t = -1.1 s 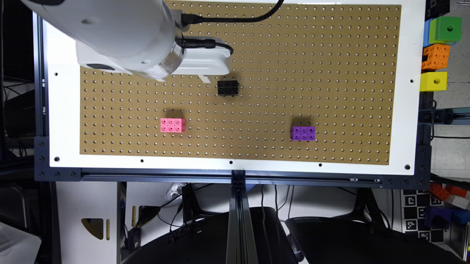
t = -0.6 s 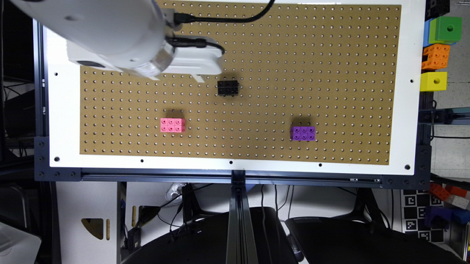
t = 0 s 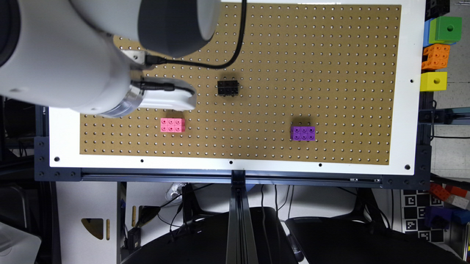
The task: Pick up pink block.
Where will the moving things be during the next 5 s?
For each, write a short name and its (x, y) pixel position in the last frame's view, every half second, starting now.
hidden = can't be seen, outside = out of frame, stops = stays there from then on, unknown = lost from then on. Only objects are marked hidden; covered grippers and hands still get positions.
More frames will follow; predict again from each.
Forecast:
gripper: (156, 104) (148, 111) (154, 116) (157, 127) (162, 127) (167, 127) (173, 127) (174, 127) (172, 127) (165, 127) (160, 126)

